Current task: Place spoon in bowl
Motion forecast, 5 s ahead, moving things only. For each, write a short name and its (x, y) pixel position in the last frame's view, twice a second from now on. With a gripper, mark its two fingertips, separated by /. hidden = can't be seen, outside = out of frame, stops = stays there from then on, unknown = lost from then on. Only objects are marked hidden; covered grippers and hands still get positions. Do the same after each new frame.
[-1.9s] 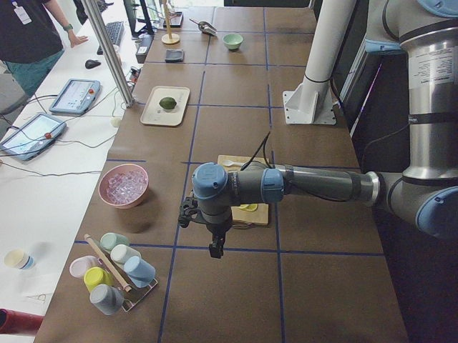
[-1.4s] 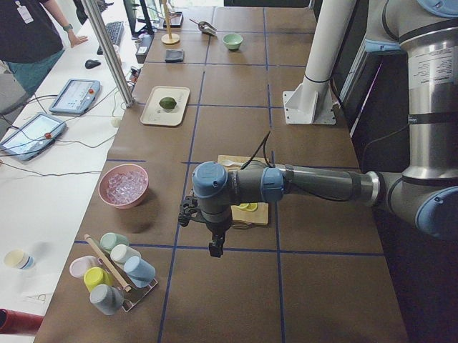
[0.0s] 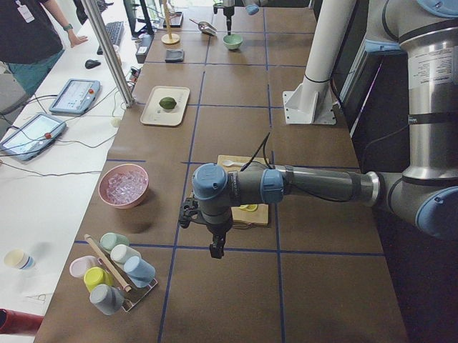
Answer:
green bowl: (233, 41) (232, 41) (232, 40) (230, 54) (228, 74) (228, 91) (230, 100) stops
robot's left gripper: (221, 254)/(227, 229) (221, 254)/(227, 229) (221, 254)/(227, 228) (220, 253)/(227, 227) (220, 252)/(226, 226) (220, 251)/(226, 226) (220, 252)/(227, 226) (220, 252)/(227, 226) (214, 248)/(222, 223) (198, 241)/(210, 218) (192, 236)/(205, 214)
robot's right gripper: (231, 35)/(231, 29) (235, 40)/(234, 36) (236, 38)/(236, 37) (228, 37)/(228, 37) (228, 59)/(228, 58) (233, 86)/(234, 86) (237, 95)/(237, 94) (230, 92)/(233, 87) (218, 65)/(221, 58) (214, 36)/(214, 29) (224, 11)/(222, 5)

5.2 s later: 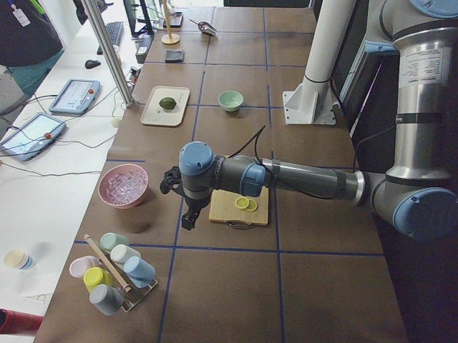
white spoon: hidden hidden hidden (238, 164) (238, 164) (238, 164) (238, 164) (238, 164) (238, 164) (238, 161) (238, 152)
robot's left gripper: (192, 230)/(205, 208) (201, 194)/(210, 174) (214, 174)/(220, 156) (226, 166)/(231, 150) (231, 167)/(235, 153) (233, 169)/(236, 159) (235, 169)/(238, 160) (237, 168)/(239, 161) (238, 169)/(240, 162) (238, 168)/(240, 164) (238, 159)/(239, 156)

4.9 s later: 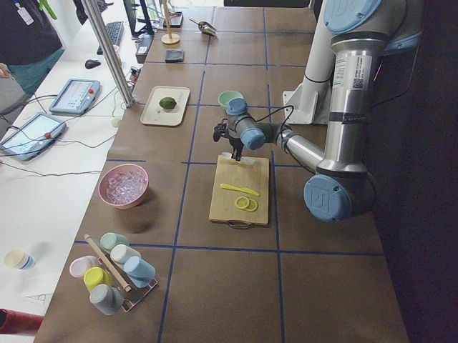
white spoon: (238, 158) (238, 131) (238, 107) (238, 96) (237, 98) stops
robot's left gripper: (238, 163)/(239, 161) (237, 132)/(238, 130) (239, 105)/(240, 103) (236, 96)/(238, 95) (234, 101)/(238, 94) (230, 104)/(237, 93) (215, 125)/(222, 112) (194, 158)/(203, 142) (209, 207)/(214, 186) (216, 225)/(220, 201) (220, 236)/(226, 211)

